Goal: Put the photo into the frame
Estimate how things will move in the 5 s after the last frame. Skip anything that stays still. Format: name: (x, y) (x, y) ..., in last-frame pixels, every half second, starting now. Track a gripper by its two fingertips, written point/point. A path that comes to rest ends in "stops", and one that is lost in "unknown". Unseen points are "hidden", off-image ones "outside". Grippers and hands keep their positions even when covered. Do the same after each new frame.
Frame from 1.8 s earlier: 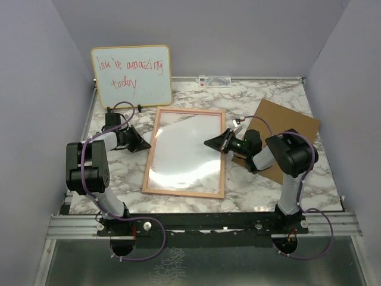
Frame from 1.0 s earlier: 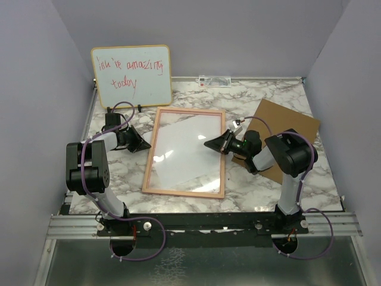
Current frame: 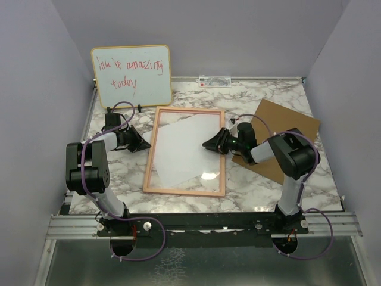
brown backing board: (277, 142) (277, 142) (277, 142) (277, 142) (277, 142) (277, 142) (277, 142) (277, 142) (282, 144) (286, 146) (288, 147)
robot's left gripper: (150, 146)/(150, 146) (150, 146)/(150, 146) (150, 146)/(150, 146) (149, 147)/(150, 146) (149, 147)/(151, 146) (150, 147)/(151, 146) (149, 150)/(150, 149) (141, 148)/(145, 145) (149, 144)/(152, 141) (155, 142)/(159, 140) (177, 150)/(179, 149)
robot's right gripper: (203, 145)/(205, 147) (202, 140)/(209, 147) (206, 140)/(216, 148) (214, 137)/(225, 144) (219, 142)/(229, 145) (220, 148)/(224, 149) (217, 149)/(225, 150) (224, 128)/(235, 132) (231, 133)/(241, 138) (241, 146)/(251, 151) (236, 146)/(246, 152)

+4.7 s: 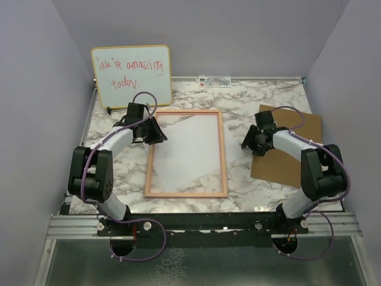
robot's left gripper: (163, 140)/(167, 138) (180, 151)/(183, 150) (175, 137)/(179, 136) (163, 134)/(169, 132) (156, 133)/(164, 130) (147, 132)/(158, 126) (143, 134)/(157, 127) (140, 139)/(155, 132) (157, 136)/(172, 132) (192, 125)/(205, 123) (220, 124)/(226, 123)
robot's right gripper: (243, 148)/(253, 153) (234, 146)/(243, 151) (227, 146)/(236, 152) (225, 149)/(230, 155) (230, 148)/(230, 148) (228, 136)/(228, 136) (231, 127)/(231, 127) (233, 124)/(234, 124) (239, 139)/(247, 145) (241, 146)/(246, 150) (241, 144)/(248, 149)

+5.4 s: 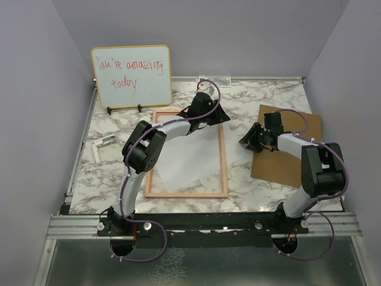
wooden picture frame: (187, 153) (187, 153) (183, 156) (180, 159) (179, 161) (179, 161) (178, 161) (176, 161) stops
clear plastic pane: (187, 153) (187, 153) (183, 156) (180, 159) (179, 161) (179, 161) (178, 161) (176, 161) stops
white photo sheet: (191, 150) (191, 150) (188, 153) (186, 156) (185, 157) (184, 157) (184, 157) (182, 157) stops
robot's left gripper: (224, 120)/(229, 119) (222, 125)/(227, 124) (216, 125)/(221, 124) (212, 129)/(219, 128) (207, 131)/(217, 130) (205, 131)/(216, 131) (203, 131)/(214, 131) (199, 126)/(211, 125) (149, 122)/(164, 115) (131, 145)/(144, 137) (131, 148)/(143, 141)
robot's right gripper: (241, 142)/(247, 147) (240, 141)/(246, 146) (240, 140)/(246, 146) (239, 139)/(245, 145) (238, 139)/(243, 144) (237, 138)/(243, 143) (237, 138)/(243, 143) (238, 139)/(245, 144) (217, 128)/(224, 131) (200, 126)/(206, 127) (201, 130)/(203, 130)

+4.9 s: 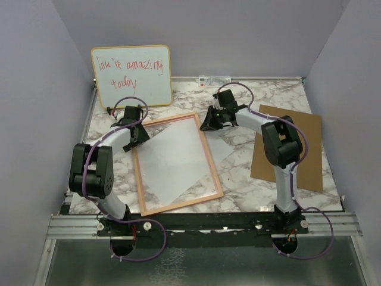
wooden picture frame: (174, 161) (179, 160) (184, 158) (186, 158) (187, 158) (188, 157) (189, 156) (189, 156) (190, 156) (193, 156) (195, 155)
clear plastic pane: (174, 161) (179, 160) (184, 158) (186, 158) (187, 158) (188, 157) (189, 156) (189, 156) (190, 156) (193, 156) (195, 155)
robot's left gripper: (130, 148)/(143, 140) (138, 144)/(149, 137) (150, 137)/(160, 131) (146, 134)/(159, 127) (149, 135)/(157, 131) (152, 134)/(159, 130) (154, 132)/(159, 129) (154, 132)/(158, 130) (155, 132)/(159, 130) (160, 131)/(165, 128) (157, 133)/(165, 129)
robot's right gripper: (201, 130)/(202, 130) (205, 129)/(207, 130) (213, 128)/(220, 130) (214, 121)/(224, 125) (211, 123)/(219, 126) (207, 123)/(216, 126) (208, 121)/(216, 124) (221, 129)/(229, 132) (224, 132)/(225, 132) (228, 128)/(229, 128) (234, 134)/(240, 135)

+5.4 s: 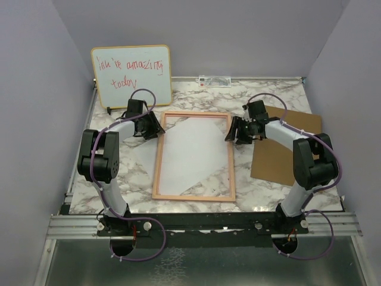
robot's left gripper: (158, 135)/(165, 132) (159, 137)/(164, 134) (158, 137)/(164, 133) (159, 137)/(163, 134) (159, 137)/(163, 134) (159, 136)/(163, 133) (159, 135)/(164, 132) (155, 136)/(165, 129) (153, 137)/(159, 132) (154, 139)/(157, 137) (155, 140)/(157, 138)
robot's right gripper: (226, 140)/(236, 142) (226, 147)/(233, 148) (233, 147)/(234, 147) (232, 145)/(233, 145) (221, 146)/(226, 149) (217, 147)/(221, 150) (216, 150)/(217, 151) (216, 147)/(216, 147) (215, 143)/(215, 143) (213, 142)/(213, 142) (212, 142)/(212, 142)

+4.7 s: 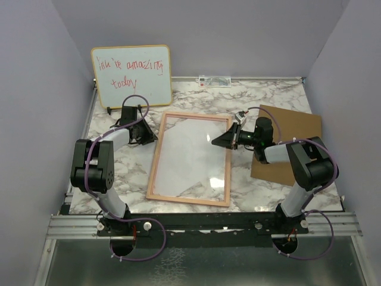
robot's left gripper: (154, 139)/(157, 138) (155, 139)/(157, 138) (154, 139)/(155, 138) (145, 131)/(148, 129) (145, 139)/(149, 137) (149, 141)/(152, 139) stops
robot's right gripper: (212, 143)/(212, 143) (212, 142)/(212, 142) (212, 140)/(212, 140) (212, 140)/(212, 140) (211, 141)/(211, 141) (211, 144)/(211, 145) (211, 148)/(211, 148) (210, 148)/(210, 148) (208, 145)/(212, 151) (210, 146)/(218, 155) (211, 149)/(216, 155)

